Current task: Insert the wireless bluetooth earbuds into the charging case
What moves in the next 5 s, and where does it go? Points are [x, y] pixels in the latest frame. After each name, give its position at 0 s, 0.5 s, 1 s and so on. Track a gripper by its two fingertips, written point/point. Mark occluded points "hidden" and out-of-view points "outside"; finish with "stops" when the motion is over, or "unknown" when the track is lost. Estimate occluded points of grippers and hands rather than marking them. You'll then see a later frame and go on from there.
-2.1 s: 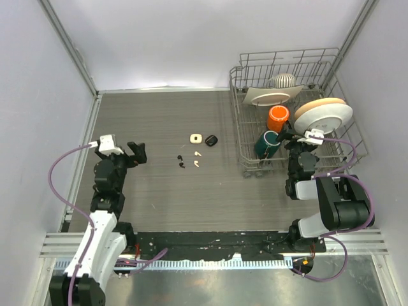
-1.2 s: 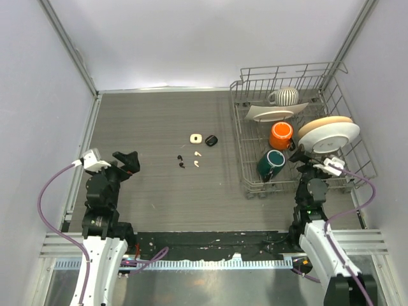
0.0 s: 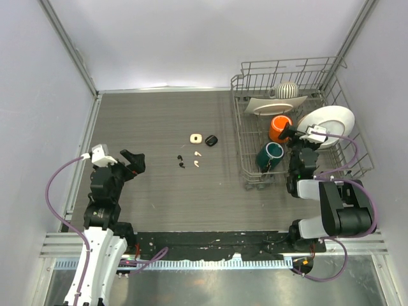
robot's left gripper: [124, 162]/[142, 154] [124, 162]/[142, 153] [123, 161]/[142, 153] [120, 153]/[140, 145] [125, 153]/[146, 147] [125, 157]/[147, 151] [120, 157]/[142, 151] stops
robot's right gripper: [288, 124]/[310, 131] [282, 135]/[305, 138] [281, 122]/[306, 121] [262, 96]/[285, 93] [213, 128]/[231, 118] [199, 132]/[216, 120] [196, 143]/[208, 128] [198, 148]/[202, 130] [200, 146]/[203, 130] [197, 147]/[198, 131] [197, 144]/[198, 135]

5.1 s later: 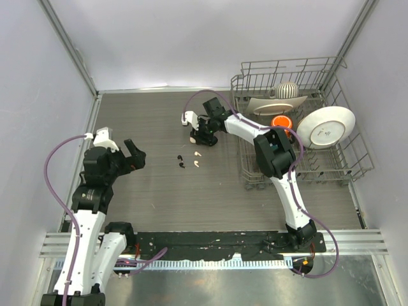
white charging case: [195, 138] [192, 137] [189, 137] [180, 146] [179, 154] [179, 154] [179, 154] [175, 157] [168, 157] [164, 156] [163, 157]
robot's left gripper: [123, 159]/[144, 153] [123, 161]/[144, 153] [127, 161]/[147, 154] [153, 161]/[167, 158] [162, 157]/[172, 156] [169, 156]/[178, 155] [176, 158]/[180, 157] [176, 159]/[179, 159] [165, 157]/[169, 160] stops
robot's right gripper: [197, 144]/[198, 135] [194, 143]/[196, 134] [190, 142]/[192, 133] [181, 158]/[184, 146] [180, 162]/[183, 150] [178, 163]/[181, 150] [178, 164]/[181, 151] [178, 167]/[182, 151] [178, 154]/[189, 143] [171, 156]/[178, 164] [167, 149]/[172, 162]

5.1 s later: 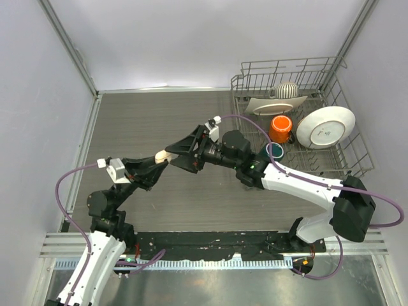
robot's left gripper: [163, 156]/[167, 160] [164, 156]/[168, 161] [165, 155]/[168, 160] [166, 155]/[170, 159] [166, 158]/[170, 163] [163, 157]/[171, 168] [169, 157]/[173, 164] [168, 154]/[173, 163] [169, 154]/[174, 162] [172, 157]/[173, 159] [171, 154]/[173, 158]
robot's right gripper: [166, 150]/[171, 162] [163, 152]/[168, 164] [162, 152]/[166, 161] [163, 151]/[167, 160] [161, 160]/[165, 168] [163, 156]/[167, 164] [166, 153]/[170, 161] stops

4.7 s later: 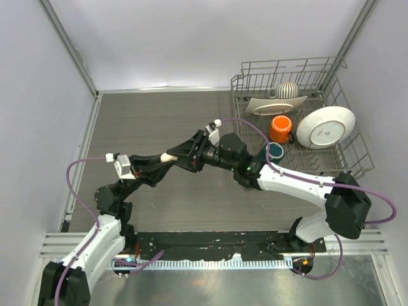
white charging case: [168, 157] [168, 157] [167, 157] [166, 157] [164, 163] [163, 162] [164, 164] [166, 166] [168, 166] [170, 168] [172, 169]
robot's left gripper: [171, 155]/[174, 159] [171, 154]/[173, 158] [171, 154]/[174, 158] [168, 155]/[171, 160] [166, 160]/[169, 166] [164, 159]/[167, 164] [165, 161]/[168, 166] [169, 163]/[172, 169] [172, 165]/[174, 170] [174, 167]/[176, 173] [176, 170]/[177, 175]
robot's right gripper: [168, 153]/[171, 161] [168, 152]/[171, 160] [169, 151]/[173, 160] [187, 147]/[198, 148] [193, 151]/[206, 140] [196, 156]/[207, 142] [192, 161]/[200, 145] [180, 169]/[187, 152] [172, 172]/[179, 155] [168, 171]/[175, 156] [168, 163]/[176, 149]

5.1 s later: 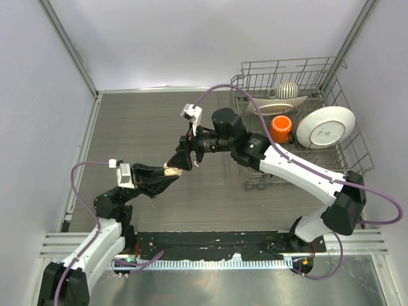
white charging case: [173, 170] [169, 169] [165, 170] stops
robot's left gripper: [176, 170]/[177, 175] [174, 169]/[176, 174] [168, 170]/[170, 176] stops
robot's right gripper: [169, 163]/[177, 149] [174, 145]/[182, 134] [190, 137]/[201, 131] [198, 159]/[208, 151] [195, 156]/[203, 149] [194, 154]/[200, 148] stops

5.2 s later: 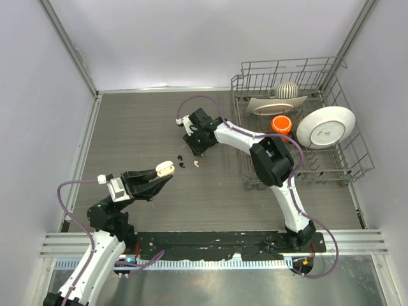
white charging case: [165, 168] [164, 168] [164, 168] [164, 168] [161, 164] [156, 159] stops
white earbud: [200, 154] hidden hidden [203, 156] [194, 153] [182, 149] [168, 153] hidden hidden hidden hidden
robot's left gripper: [168, 168]/[171, 174] [168, 168]/[171, 173] [168, 168]/[171, 173] [168, 168]/[171, 173] [161, 161]/[165, 166] [157, 157]/[161, 161] [160, 158]/[164, 162] stops
robot's right gripper: [195, 155]/[200, 151] [196, 156]/[201, 151] [197, 155]/[201, 152] [198, 154]/[201, 151] [201, 126]/[205, 124] [182, 146]/[186, 142] [165, 155]/[169, 151] [159, 157]/[163, 153] stops

